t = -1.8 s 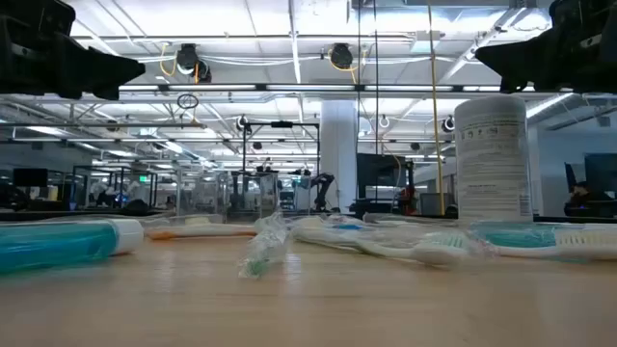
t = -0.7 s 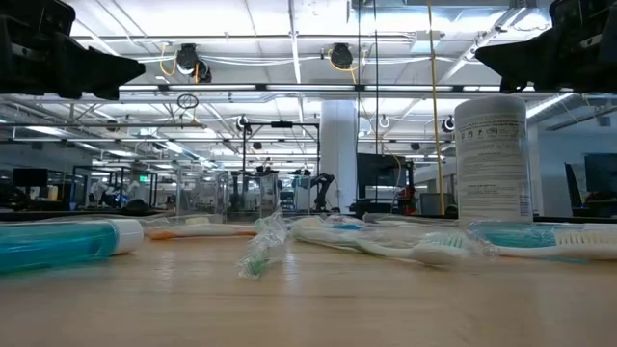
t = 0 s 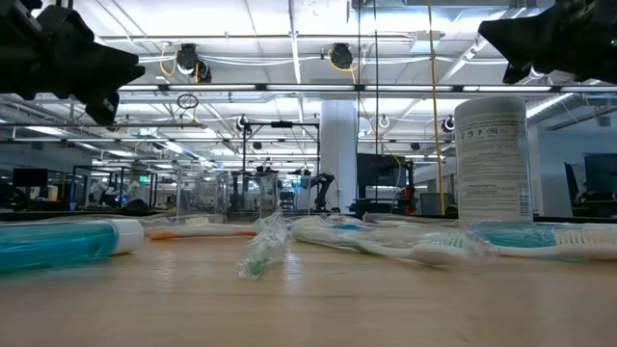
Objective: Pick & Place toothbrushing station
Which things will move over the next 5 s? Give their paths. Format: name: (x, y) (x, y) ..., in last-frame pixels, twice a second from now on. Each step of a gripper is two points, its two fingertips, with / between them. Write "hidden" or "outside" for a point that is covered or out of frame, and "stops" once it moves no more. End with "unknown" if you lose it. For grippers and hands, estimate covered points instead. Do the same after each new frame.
robot's left gripper: (145, 70)/(139, 60) (152, 49)/(150, 38) (165, 25)/(165, 15) (145, 77)/(149, 60) (19, 131)/(36, 116) outside outside outside (11, 175)/(12, 175) (185, 25)/(186, 24) (211, 76)/(212, 76)
robot's right gripper: (481, 37)/(480, 37) (481, 35)/(480, 35) (474, 47)/(471, 54) (472, 53)/(470, 58) (472, 54)/(470, 57) (472, 56)/(470, 58) (471, 64)/(469, 65) stops

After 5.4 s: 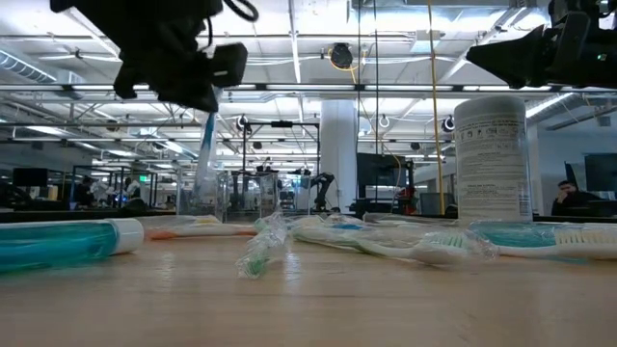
wrapped blue toothbrush: (207, 141) (194, 176) stops
robot's left gripper: (214, 111)/(217, 111) (206, 157)/(209, 157) (197, 160)/(215, 164) (190, 112)/(205, 110) (173, 73)/(181, 70) (165, 83)/(172, 80) stops
robot's right gripper: (471, 63)/(469, 66) (471, 63)/(469, 66) (471, 62)/(469, 66) (471, 68)/(468, 73) (466, 59)/(462, 69) (384, 72)/(383, 80) (350, 149)/(356, 150) (346, 183)/(353, 184) (294, 128)/(301, 129) (312, 162)/(321, 161) (326, 206)/(339, 204)

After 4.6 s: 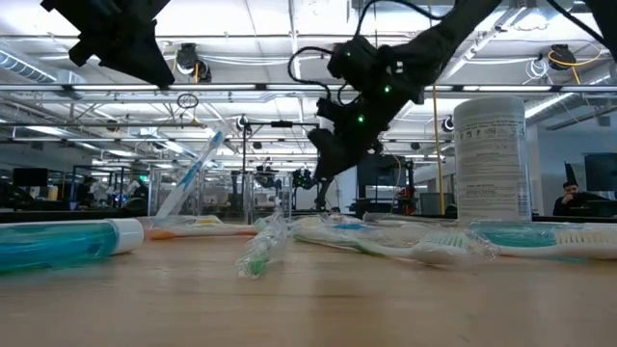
wrapped purple toothbrush: (364, 222) (364, 222) (364, 222) (347, 191) (272, 93) (301, 212) (349, 221) (378, 227) (378, 227) (379, 227) (371, 217)
robot's right gripper: (318, 174)/(329, 172) (329, 217)/(341, 214) (334, 225)/(340, 224) (324, 176)/(325, 176) (282, 68)/(282, 68) (273, 56)/(273, 56) (297, 104)/(300, 105) (356, 196)/(360, 196) (365, 220)/(368, 219) (378, 230)/(380, 228) (360, 205)/(361, 205)

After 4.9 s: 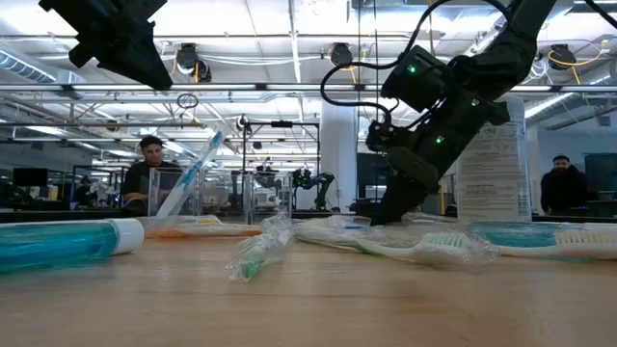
wrapped purple toothbrush: (380, 227) (335, 181) (289, 135) (264, 119) (270, 148) (279, 170) (281, 175) stops
blue mouthwash bottle: (50, 245) (50, 245) (50, 245) (50, 245) (50, 245) (50, 245) (50, 245) (50, 245) (50, 245) (62, 243) (79, 240)
robot's left gripper: (166, 88)/(173, 85) (166, 90)/(173, 87) (166, 90)/(172, 88) (164, 90)/(170, 87) (163, 90)/(169, 87) (161, 93)/(167, 90) (155, 99)/(161, 95) (128, 109)/(133, 102) (120, 82)/(120, 63) (124, 175)/(122, 161) (138, 234)/(142, 214)
robot's right gripper: (373, 222)/(373, 222) (320, 56)/(320, 56) (284, 42)/(284, 42) (266, 107)/(266, 107) (269, 125)/(270, 125) (281, 134)/(290, 136) (286, 105)/(300, 106) (334, 102)/(343, 103) (330, 103)/(337, 107) stops

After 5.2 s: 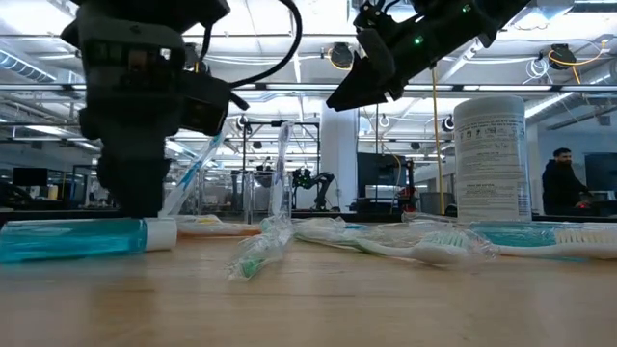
wrapped blue toothbrush: (191, 175) (191, 175) (191, 175) (191, 175) (191, 175) (191, 175) (195, 175) (203, 175) stops
wrapped purple toothbrush: (281, 175) (281, 175) (281, 175) (281, 175) (281, 175) (281, 175) (284, 175) (292, 175) stops
blue mouthwash bottle: (87, 239) (87, 239) (89, 233) (142, 180) (210, 131) (242, 139) (243, 162) (246, 173) (239, 183) (228, 193) (233, 194)
clear plastic organizer: (221, 199) (221, 199) (221, 199) (221, 199) (221, 199) (221, 199) (225, 199) (234, 199) stops
robot's left gripper: (155, 231)/(158, 206) (162, 242)/(159, 220) (144, 252)/(142, 242) (211, 184)/(213, 169) (262, 70)/(269, 64) (248, 123)/(259, 123) (249, 142)/(261, 142) (254, 155)/(266, 156) (249, 156)/(268, 157) (261, 131)/(274, 124) (232, 161)/(246, 157)

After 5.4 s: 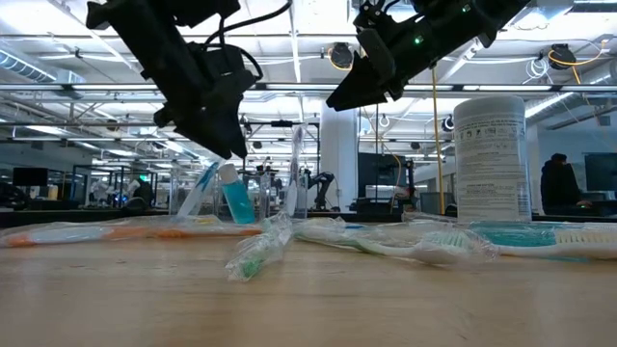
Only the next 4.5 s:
wrapped blue toothbrush: (205, 176) (205, 177) (206, 177) (207, 177) (210, 178) (210, 178) (210, 178) (213, 178) (218, 178) (209, 179)
wrapped purple toothbrush: (294, 175) (294, 175) (292, 176) (288, 177) (284, 179) (283, 179) (283, 179) (286, 179) (290, 179) (281, 179)
robot's left gripper: (232, 156)/(247, 154) (223, 169)/(237, 167) (223, 171)/(234, 171) (230, 170)/(238, 169) (233, 173)/(240, 172) (244, 154)/(250, 152) (237, 160)/(246, 157) (232, 166)/(250, 163) (233, 180)/(246, 179) (221, 178)/(235, 178)

